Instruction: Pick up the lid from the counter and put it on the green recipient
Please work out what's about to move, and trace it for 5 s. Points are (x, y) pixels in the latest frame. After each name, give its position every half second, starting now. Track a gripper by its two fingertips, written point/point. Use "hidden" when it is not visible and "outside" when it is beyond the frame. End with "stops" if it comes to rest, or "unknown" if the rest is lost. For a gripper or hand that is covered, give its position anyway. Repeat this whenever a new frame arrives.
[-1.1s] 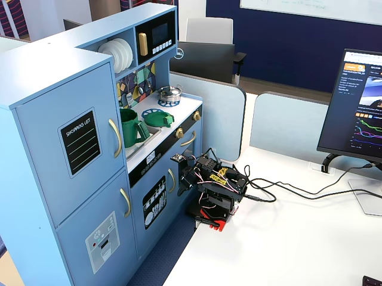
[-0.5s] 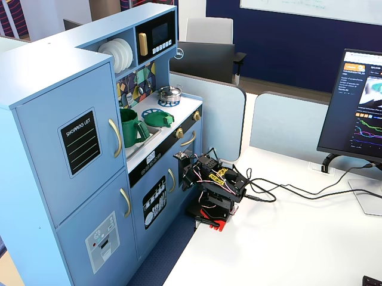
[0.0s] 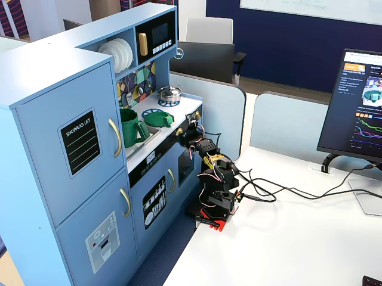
green lid: (159, 119) (159, 119) (159, 119) (154, 116) (143, 108) (131, 101) (129, 106) (128, 110) stops
black robot gripper: (171, 139)/(174, 138) (161, 127)/(166, 124) (158, 121)/(166, 118) (155, 118)/(160, 115) (146, 110)/(151, 107) (137, 102)/(142, 99) (134, 107)/(140, 103) (132, 110)/(138, 106) (131, 114)/(137, 109) (126, 116)/(137, 105) (153, 136)/(165, 125)

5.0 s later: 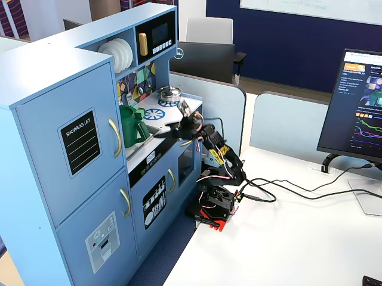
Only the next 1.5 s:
black robot gripper: (153, 136)/(165, 125) (177, 183)/(179, 179) (179, 194)/(181, 192) (179, 194)/(181, 192)

